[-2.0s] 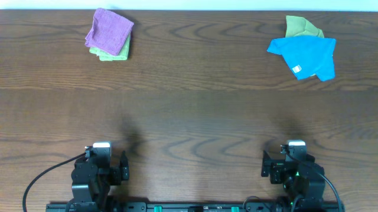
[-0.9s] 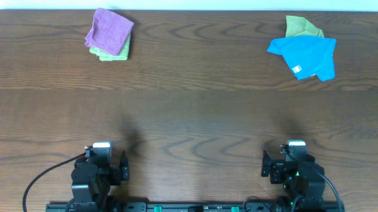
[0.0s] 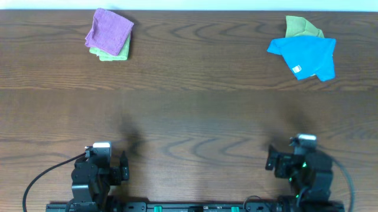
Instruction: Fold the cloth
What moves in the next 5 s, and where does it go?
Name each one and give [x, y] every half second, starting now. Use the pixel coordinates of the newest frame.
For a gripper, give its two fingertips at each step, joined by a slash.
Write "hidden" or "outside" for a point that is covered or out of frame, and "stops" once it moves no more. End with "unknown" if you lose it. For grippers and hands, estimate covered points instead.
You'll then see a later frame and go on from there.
blue cloth: [306, 56] [306, 56] [306, 56] [306, 56] [306, 56] [306, 56] [306, 56] [296, 64] [263, 92] [210, 126] [191, 125]
robot's right gripper: [270, 146]/[302, 149] [290, 107]/[324, 116] [309, 68]/[341, 80] [316, 56]/[344, 67] [308, 59]/[328, 69] [308, 56]/[327, 67] [316, 61]/[316, 61] [308, 55]/[308, 55] [260, 78]/[260, 78] [204, 125]/[204, 125] [193, 126]/[193, 126]

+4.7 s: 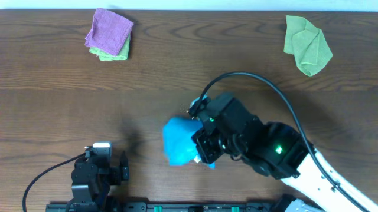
blue cloth: [188, 140] [192, 114] [195, 96] [197, 84] stops
robot's left gripper: [94, 153]/[124, 153] [94, 153]/[124, 153] [94, 153]/[124, 153] [95, 151]/[125, 152] [100, 150]/[129, 153] stops
robot's right gripper: [193, 139]/[193, 139] [195, 102]/[195, 102] [217, 53]/[238, 50] [195, 86]/[212, 83] [179, 105]/[191, 98] [178, 103]/[188, 92] [176, 106]/[185, 96] [178, 106]/[183, 100] [178, 103]/[181, 100] stops

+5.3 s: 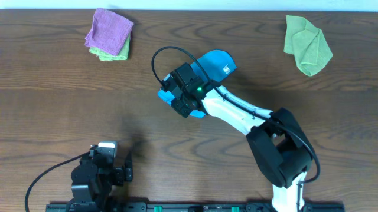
blue cloth: [197, 84] [198, 91] [199, 99] [188, 114] [177, 122] stops
robot's left gripper: [102, 150]/[131, 153] [102, 150]/[131, 153] [102, 150]/[131, 153] [104, 149]/[133, 153] [105, 149]/[134, 153] [110, 149]/[138, 155] [129, 145]/[152, 145] [138, 156]/[158, 147] [141, 155]/[158, 143] [143, 152]/[157, 141] [153, 144]/[153, 144]
robot's right gripper: [177, 105]/[182, 99] [181, 103]/[181, 103] [185, 91]/[185, 91] [162, 113]/[162, 113] [142, 147]/[148, 128] [161, 123]/[174, 109] [194, 115]/[210, 103] [211, 136]/[228, 128] stops

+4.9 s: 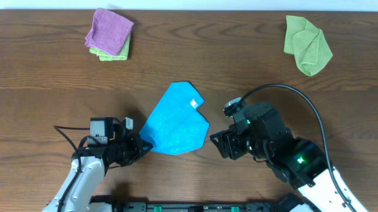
blue cloth: [175, 122] [175, 122] [174, 122] [172, 121] [170, 121] [169, 121] [167, 121] [167, 121] [167, 122] [172, 124] [180, 129]
robot's left gripper: [152, 146]/[152, 146] [147, 124]/[147, 124] [134, 122]/[134, 121] [132, 121]/[132, 121] [132, 121]/[132, 121] [132, 121]/[132, 121] [132, 121]/[132, 121] [132, 121]/[132, 121] [132, 121]/[132, 121] [134, 118]/[135, 118] [139, 123]/[139, 122]
robot's right gripper: [211, 137]/[229, 129] [206, 149]/[224, 142] [199, 152]/[215, 147] [191, 149]/[205, 146] [186, 146]/[199, 142] [175, 148]/[188, 144] [172, 154]/[184, 152] [167, 158]/[180, 154] [174, 149]/[176, 149] [186, 145]/[186, 145] [204, 149]/[206, 149]

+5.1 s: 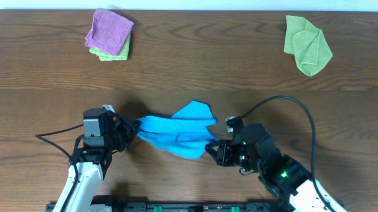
blue cloth: [182, 130] [177, 141] stops
robot's left gripper: [139, 123]/[139, 122] [139, 123]/[140, 122] [138, 128]/[139, 128] [138, 129]/[138, 129] stops
robot's right gripper: [206, 147]/[208, 147] [211, 144]/[220, 145] [202, 170]/[213, 169] [188, 177]/[201, 175] [184, 177]/[198, 176] [176, 182]/[192, 180] [178, 177]/[184, 176] [183, 173]/[183, 173] [180, 170]/[186, 169] [185, 162]/[190, 161] [200, 152]/[200, 152]

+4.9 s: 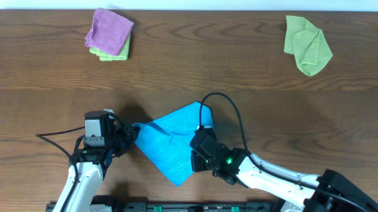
blue cloth: [177, 141] [182, 138] [187, 132] [188, 132] [188, 132] [188, 132] [188, 131] [197, 130] [204, 130] stops
robot's left gripper: [138, 130]/[138, 130] [138, 136]/[139, 135] [140, 145]/[140, 145] [148, 146]/[149, 146] [144, 150]/[162, 136] [139, 146]/[157, 133] [136, 147]/[155, 133] [136, 150]/[155, 135] [142, 138]/[161, 125] [145, 133]/[162, 122] [145, 133]/[162, 121]
robot's right gripper: [196, 156]/[196, 156] [209, 140]/[209, 140] [217, 126]/[217, 126] [227, 104]/[227, 104] [213, 122]/[213, 122] [205, 141]/[205, 141] [212, 139]/[212, 139] [229, 129]/[229, 129] [218, 112]/[226, 112] [217, 106]/[225, 107] [215, 103]/[220, 104]

